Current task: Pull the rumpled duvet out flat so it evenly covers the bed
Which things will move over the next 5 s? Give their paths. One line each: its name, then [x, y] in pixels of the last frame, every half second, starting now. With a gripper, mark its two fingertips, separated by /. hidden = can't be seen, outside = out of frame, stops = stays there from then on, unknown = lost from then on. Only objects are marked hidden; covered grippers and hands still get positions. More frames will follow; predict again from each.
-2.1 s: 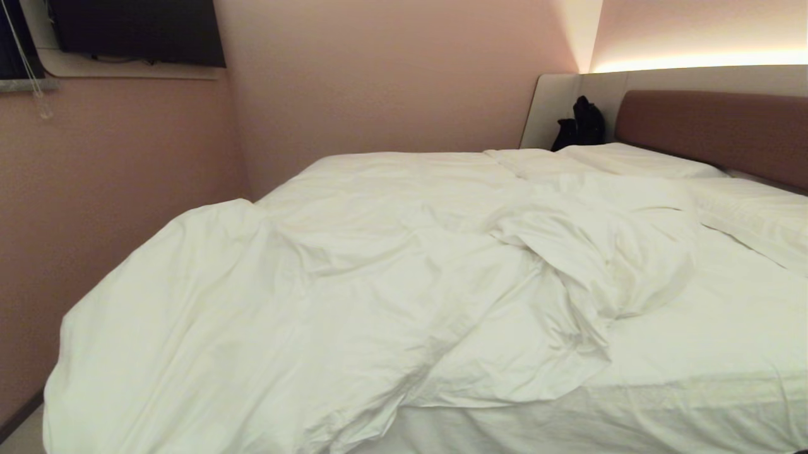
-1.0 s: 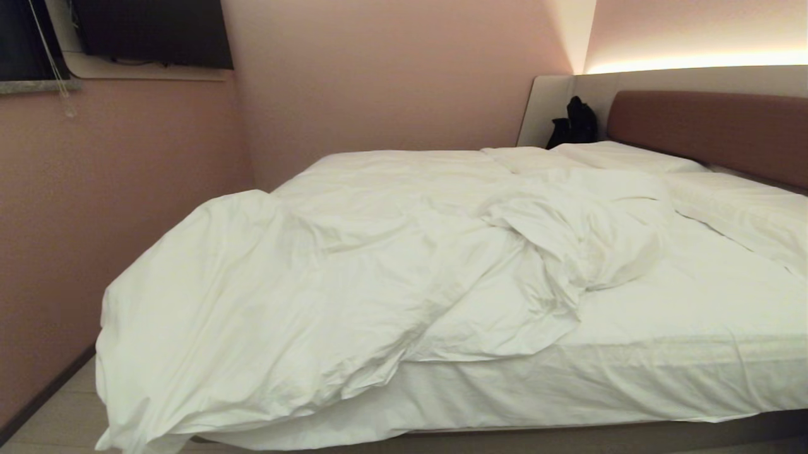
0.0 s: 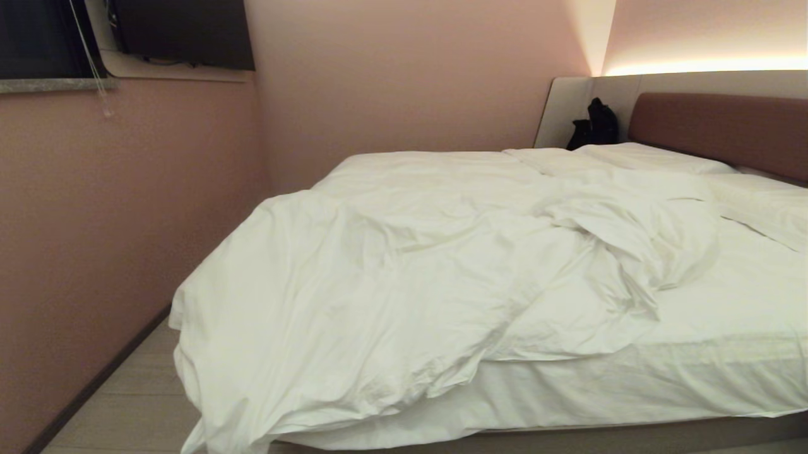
white duvet: [423, 280] [463, 280] [486, 281] [485, 278] [480, 271] [497, 270] [510, 270] stops
robot's left gripper: outside outside outside outside outside outside outside outside outside [183, 402]/[184, 401] [245, 370]/[247, 369]

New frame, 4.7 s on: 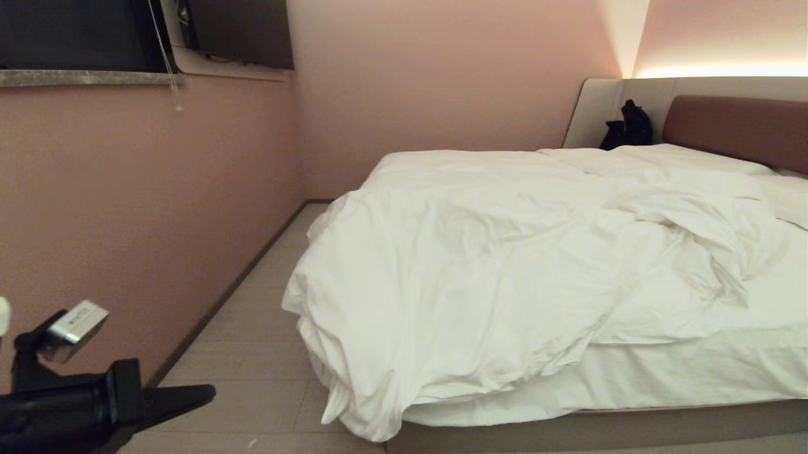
robot's left gripper: [215, 388]/[216, 387] [251, 369]/[253, 368] [276, 373]/[278, 373] [297, 389]/[298, 389] [310, 395]/[311, 395] [312, 395]/[323, 403] [318, 391]/[343, 413] [324, 389]/[355, 418] [337, 379]/[370, 412] [339, 378]/[374, 412] [343, 376]/[377, 410]

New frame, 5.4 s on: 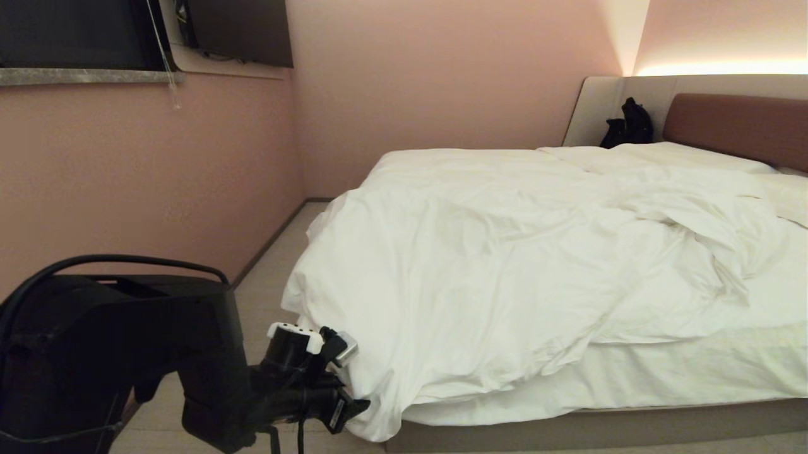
white duvet: [511, 270] [511, 270] [511, 270] [508, 273] [499, 282] [493, 290] [491, 297] [490, 304] [496, 302] stops
robot's left gripper: [350, 381]/[370, 401] [360, 391]/[361, 392] [357, 394]/[358, 395] [322, 394]/[323, 394] [264, 390]/[265, 390] [204, 393]/[205, 393] [170, 410]/[172, 410] [138, 422]/[140, 422] [107, 447]/[110, 446] outside [96, 385]/[98, 384]

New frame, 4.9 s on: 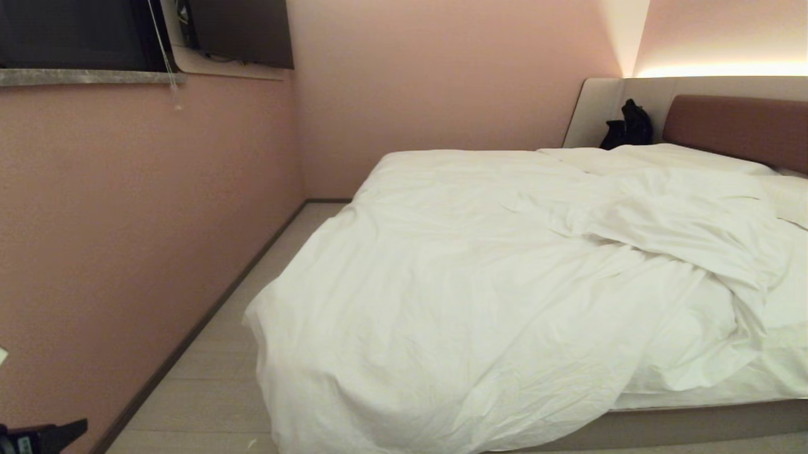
robot's left gripper: [88, 420]/[91, 419] [72, 294]/[75, 293] outside [73, 275]/[76, 275] [134, 307]/[136, 307] [203, 287]/[204, 287] [272, 267]/[273, 267] [317, 274]/[318, 274] [321, 273]/[323, 273] [321, 271]/[334, 274] [322, 267]/[348, 277]

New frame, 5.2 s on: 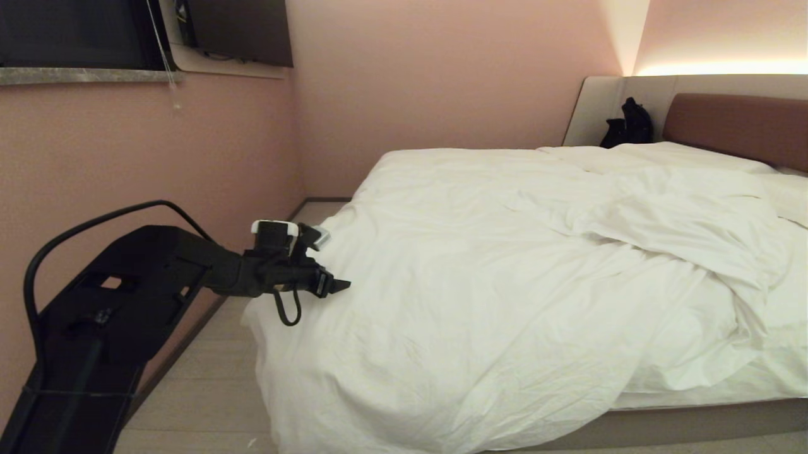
robot's left gripper: [326, 267]/[351, 281] [330, 272]/[357, 288] [333, 279]/[361, 296] [336, 284]/[358, 297] [347, 290]/[347, 290] [345, 292]/[346, 293] [327, 308]/[328, 309] [305, 300]/[306, 300] [309, 279]/[312, 281] [307, 281]/[326, 297] [309, 279]/[333, 300]

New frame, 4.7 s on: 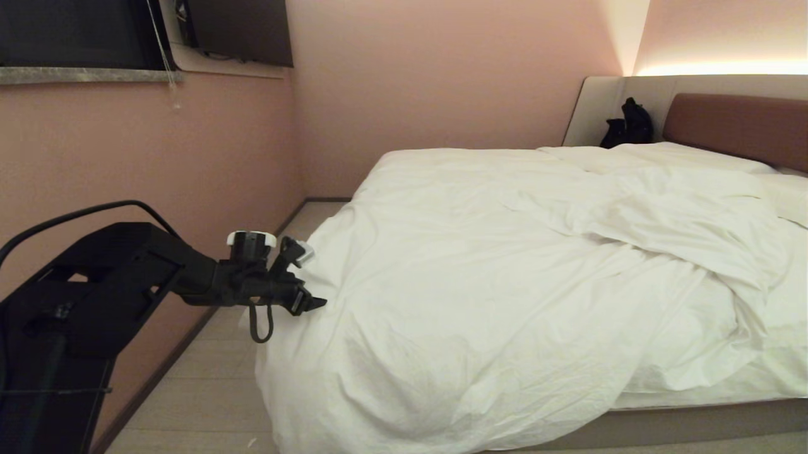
robot's left gripper: [307, 281]/[328, 299] [309, 280]/[335, 301] [314, 289]/[340, 311] [318, 299]/[344, 321] [320, 301]/[346, 323] [323, 304]/[345, 323] [328, 309]/[339, 318] [328, 314]/[329, 316] [318, 322]/[319, 323] [304, 328]/[305, 328] [289, 333]/[290, 333]

